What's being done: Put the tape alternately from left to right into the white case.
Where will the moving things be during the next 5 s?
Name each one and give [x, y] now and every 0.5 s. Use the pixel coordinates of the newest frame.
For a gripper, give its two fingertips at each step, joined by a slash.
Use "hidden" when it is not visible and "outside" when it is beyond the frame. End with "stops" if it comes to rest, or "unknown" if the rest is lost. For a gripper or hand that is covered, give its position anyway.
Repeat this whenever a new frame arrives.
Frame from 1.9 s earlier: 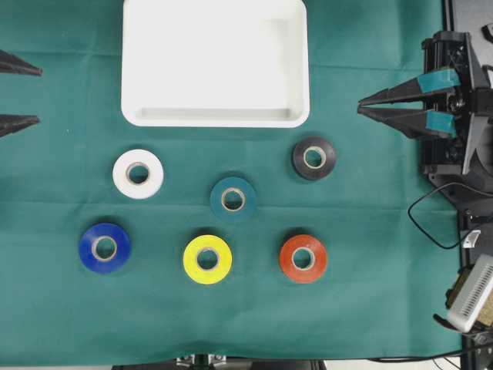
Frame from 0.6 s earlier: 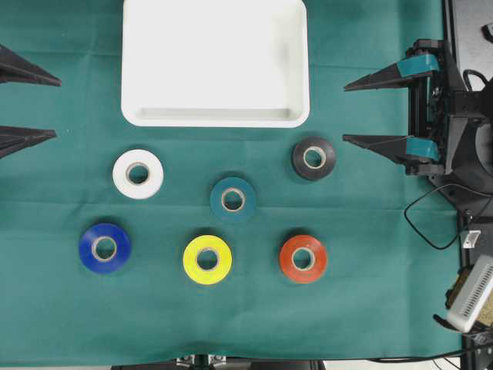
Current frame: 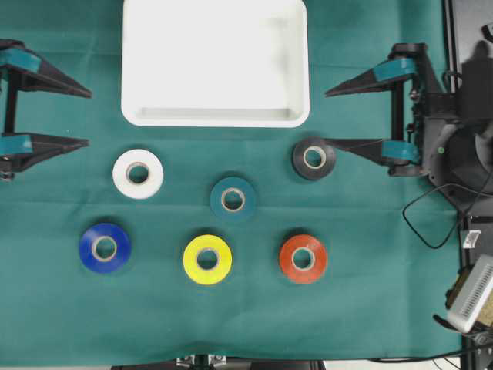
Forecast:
robot's left gripper: [91, 99]/[88, 143] [118, 110]/[117, 151] [135, 117]/[135, 157] [135, 119]/[135, 158] [134, 119]/[134, 158] [134, 119]/[134, 158] [134, 119]/[134, 158] [134, 119]/[134, 158] [136, 121]/[136, 160] [146, 122]/[146, 160] [146, 122]/[146, 160]
robot's right gripper: [332, 143]/[330, 88] [308, 149]/[308, 96] [286, 153]/[288, 103] [275, 158]/[277, 110] [275, 158]/[277, 110] [278, 159]/[280, 111] [303, 176]/[302, 128] [327, 178]/[325, 131] [339, 179]/[337, 133] [346, 185]/[344, 140] [342, 186]/[340, 142]

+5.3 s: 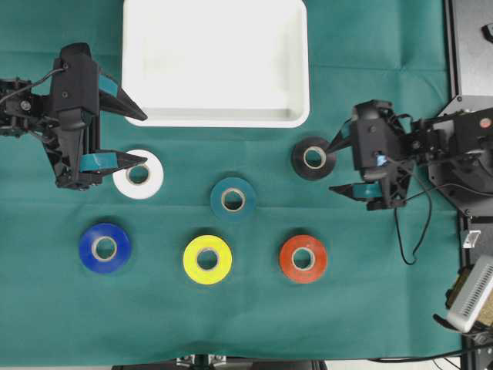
black tape roll: [313, 158] [313, 158] [313, 158] [312, 160] [314, 156] [322, 149] [325, 140] [292, 112] [249, 73] [234, 39] [226, 42]
robot's right gripper: [332, 191]/[331, 148] [319, 198]/[317, 155] [312, 193]/[312, 152] [309, 186]/[309, 163] [312, 178]/[312, 165] [324, 171]/[324, 156] [326, 169]/[326, 154] [288, 135]/[289, 120] [241, 94]/[244, 79] [225, 61]/[228, 47] [219, 62]/[227, 31]

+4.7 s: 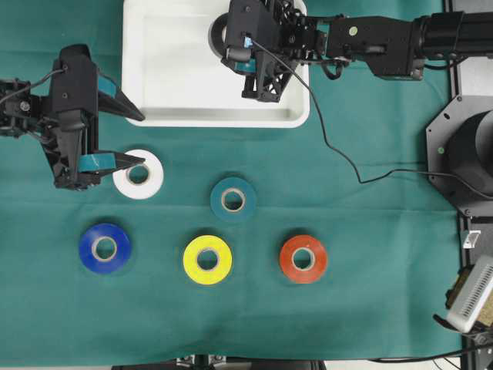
black tape roll: [231, 36] [223, 45] stops
robot's left gripper: [144, 122]/[144, 161] [144, 122]/[144, 161] [143, 123]/[144, 161] [141, 123]/[141, 161] [141, 123]/[141, 161] [141, 123]/[141, 161] [141, 124]/[141, 162] [126, 171]/[119, 209] [117, 208]/[108, 245] [118, 210]/[111, 246] [120, 212]/[113, 246]
robot's right gripper: [224, 58]/[227, 43] [216, 67]/[227, 25] [216, 73]/[226, 30] [226, 116]/[230, 69] [248, 171]/[243, 123] [269, 189]/[261, 142] stops

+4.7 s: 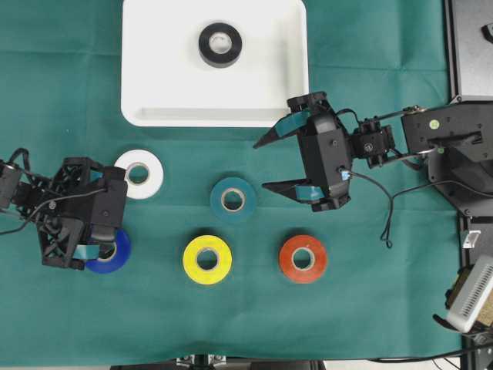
blue tape roll: [105, 247] [109, 249] [112, 251] [137, 239] [160, 197] [164, 132] [163, 67] [170, 38] [176, 33] [178, 38] [178, 38]
robot's left gripper: [118, 210]/[111, 245] [119, 218]/[114, 242] [117, 231]/[116, 235] [145, 240]/[144, 244] [168, 177]/[168, 181] [171, 105]/[172, 109] [166, 44]/[167, 48] [173, 18]/[174, 22] outside/[175, 38] [156, 5]/[165, 43] [155, 54]/[157, 94]

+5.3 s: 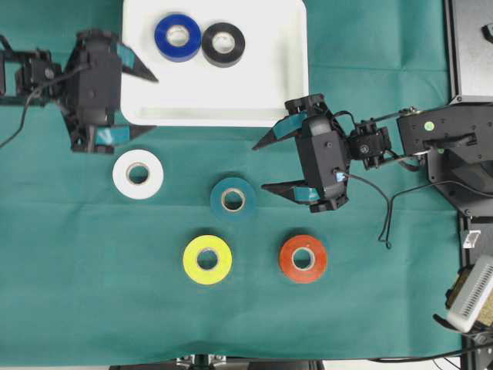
teal tape roll: [233, 200] [233, 200] [233, 200] [233, 200] [233, 200] [233, 200] [233, 200] [232, 199] [230, 195] [228, 194] [222, 162]
robot's left gripper: [158, 86]/[155, 127] [154, 135]/[149, 175] [146, 148]/[143, 187] stops
robot's right gripper: [265, 191]/[257, 145] [266, 193]/[257, 146] [267, 199]/[257, 153] [267, 207]/[258, 161] [247, 219]/[238, 174] [234, 207]/[229, 164] [228, 200]/[225, 158] [226, 191]/[224, 168] [225, 186]/[224, 173] [225, 184]/[224, 170] [223, 167]/[221, 152]

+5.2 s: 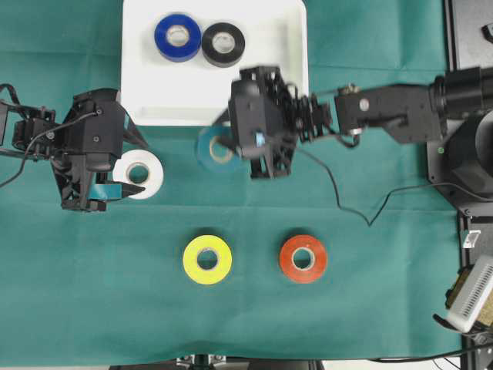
teal tape roll: [220, 149] [223, 91] [220, 86] [220, 92] stops
robot's left gripper: [147, 149]/[144, 188] [147, 149]/[144, 188] [147, 149]/[144, 188] [147, 149]/[144, 188] [147, 150]/[144, 188] [147, 150]/[144, 188] [147, 150]/[143, 188] [147, 150]/[143, 188] [141, 157]/[136, 195] [142, 175]/[136, 212] [146, 178]/[141, 213]
robot's right gripper: [217, 138]/[217, 124] [222, 80]/[225, 66] [221, 74]/[223, 61] [220, 87]/[228, 51] [217, 106]/[222, 67] [226, 150]/[225, 110] [242, 174]/[238, 135] [239, 179]/[234, 140] stops

